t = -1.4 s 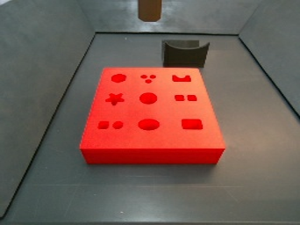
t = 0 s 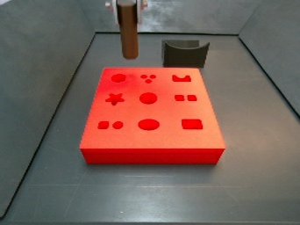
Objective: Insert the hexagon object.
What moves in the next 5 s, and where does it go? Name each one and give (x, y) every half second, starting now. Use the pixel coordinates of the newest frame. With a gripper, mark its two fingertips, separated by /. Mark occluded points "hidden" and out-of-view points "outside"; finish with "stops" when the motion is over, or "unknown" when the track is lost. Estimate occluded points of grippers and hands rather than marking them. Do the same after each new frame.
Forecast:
brown hexagonal peg: (128, 29) (125, 43) (120, 46) (110, 48) (113, 49) (116, 52) (119, 56) stops
robot gripper: (118, 24)/(139, 23) (114, 39)/(136, 37) (110, 43)/(130, 39) (100, 46)/(120, 41) (104, 47)/(123, 42) (108, 49)/(126, 43) (111, 54)/(128, 48) (108, 54)/(126, 49) (106, 53)/(125, 47) (106, 53)/(125, 48) (108, 54)/(127, 49)

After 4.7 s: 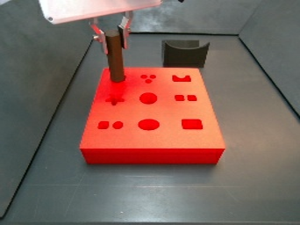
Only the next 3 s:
brown hexagonal peg: (115, 56) (117, 57) (120, 57) (117, 58) (114, 59) (118, 65) (122, 70)
robot gripper: (106, 54)/(125, 48) (109, 55)/(128, 49) (112, 55)/(130, 50) (109, 55)/(127, 50) (105, 57)/(124, 52) (110, 63)/(129, 58) (114, 69)/(132, 64)

